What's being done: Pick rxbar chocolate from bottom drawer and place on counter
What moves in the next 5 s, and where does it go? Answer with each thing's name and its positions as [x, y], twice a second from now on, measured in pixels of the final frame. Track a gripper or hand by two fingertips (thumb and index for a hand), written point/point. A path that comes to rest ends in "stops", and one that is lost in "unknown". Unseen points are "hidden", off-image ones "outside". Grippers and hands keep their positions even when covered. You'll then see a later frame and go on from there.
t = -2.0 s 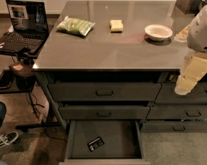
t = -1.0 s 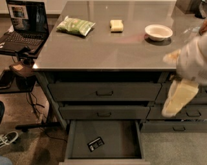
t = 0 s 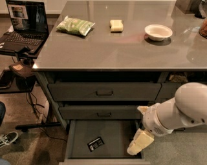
robot gripper: [130, 152]/[138, 108] [128, 151]/[139, 107] [120, 141]/[136, 105] [112, 133]/[132, 105] [107, 138]/[127, 111] [102, 144]/[122, 117] [90, 152]/[110, 129] [82, 161]/[103, 142] [81, 158]/[102, 140] [81, 153]/[103, 137] [81, 151]/[103, 136]

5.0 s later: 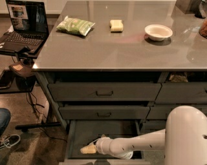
black rxbar chocolate bar: [96, 144] [96, 144] [96, 144] [96, 144] [96, 144] [96, 144] [96, 143] [96, 143] [98, 142] [100, 141] [102, 141]
robot gripper: [81, 151]/[103, 136] [83, 144]/[105, 131] [84, 138]/[106, 127] [84, 144]/[106, 134] [84, 147]/[105, 137] [83, 149]/[104, 139] [83, 150]/[104, 139] [87, 148]/[104, 139] [91, 146]/[104, 139] [93, 144]/[105, 138] [96, 143]/[106, 138]

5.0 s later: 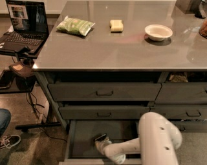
black rxbar chocolate bar: [102, 141] [114, 132] [127, 126] [127, 127] [129, 135] [129, 139] [128, 136] [129, 135] [131, 131] [134, 128] [142, 108]
robot gripper: [96, 143]/[106, 138] [109, 134]/[118, 130] [122, 126]/[131, 123] [122, 128]/[131, 125] [123, 136]/[133, 132] [124, 141]/[134, 136] [122, 139]/[133, 133] [122, 138]/[135, 132] [124, 134]/[137, 128] [126, 130]/[140, 124] [134, 110]/[148, 104]

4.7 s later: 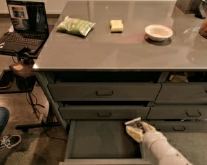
black rxbar chocolate bar: [135, 126] [145, 99] [156, 71] [160, 52] [136, 43] [108, 24] [93, 11] [89, 8] [99, 18] [111, 30] [116, 43]
robot gripper: [127, 128]/[141, 123] [137, 101]/[151, 95] [147, 74]/[161, 68] [151, 56]/[165, 49] [128, 46]/[142, 40] [102, 28]/[115, 20] [87, 14]/[99, 7] [83, 12]/[95, 4] [95, 23]/[104, 16] [109, 35]/[114, 28] [114, 48]/[119, 40]
human hand: outside outside outside outside outside outside outside [3, 121]/[11, 123] [5, 131]/[16, 132] [2, 137]/[9, 139] outside

